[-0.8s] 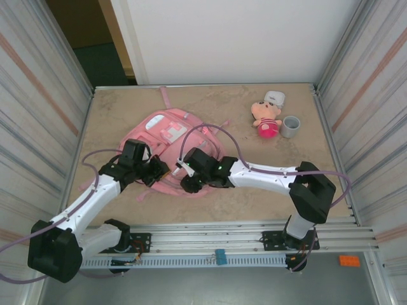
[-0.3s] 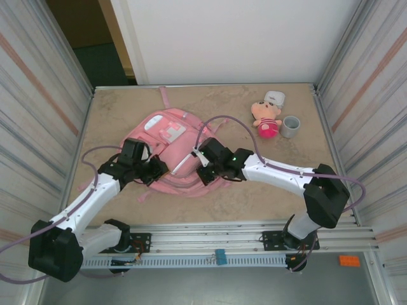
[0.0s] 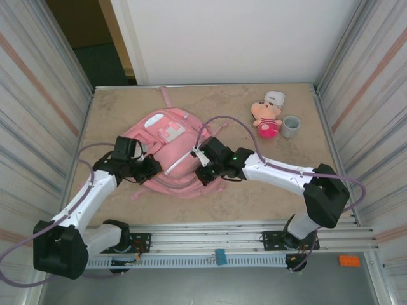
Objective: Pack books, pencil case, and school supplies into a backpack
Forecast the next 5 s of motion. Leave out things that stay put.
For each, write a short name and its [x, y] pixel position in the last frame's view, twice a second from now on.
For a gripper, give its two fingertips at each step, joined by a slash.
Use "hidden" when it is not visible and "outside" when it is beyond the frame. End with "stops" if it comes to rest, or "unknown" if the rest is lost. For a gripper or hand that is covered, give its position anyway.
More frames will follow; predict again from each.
robot's left gripper: [162, 169]/[162, 169] [153, 159]/[160, 154] [158, 171]/[165, 163] [166, 167]/[167, 165] [166, 166]/[167, 164] [161, 165]/[162, 163] [146, 163]/[147, 162] [144, 167]/[150, 160] [162, 172]/[167, 164] [161, 166]/[161, 165] [163, 165]/[164, 164]
robot's right gripper: [198, 173]/[198, 173] [182, 185]/[183, 185] [192, 173]/[198, 170] [186, 169]/[193, 165] [184, 171]/[192, 167] [201, 161]/[201, 161] [189, 176]/[189, 176] [181, 179]/[181, 179] [181, 178]/[181, 178] [196, 170]/[196, 170] [202, 159]/[202, 159]

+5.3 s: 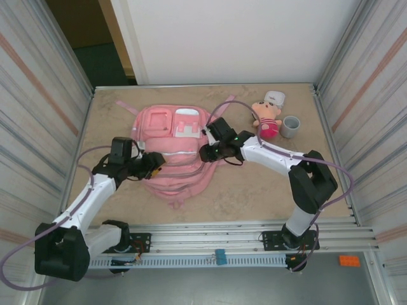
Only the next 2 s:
pink backpack: [175, 151] [175, 148] [175, 147] [177, 143] [177, 142]
robot's left gripper: [161, 167]/[166, 161] [120, 140]/[141, 133] [118, 149]/[141, 148] [119, 138]/[141, 138] [120, 140]/[142, 140]
robot's right gripper: [203, 154]/[209, 152] [252, 127]/[274, 128] [273, 146]/[295, 149] [272, 143]/[293, 144] [272, 142]/[292, 144]

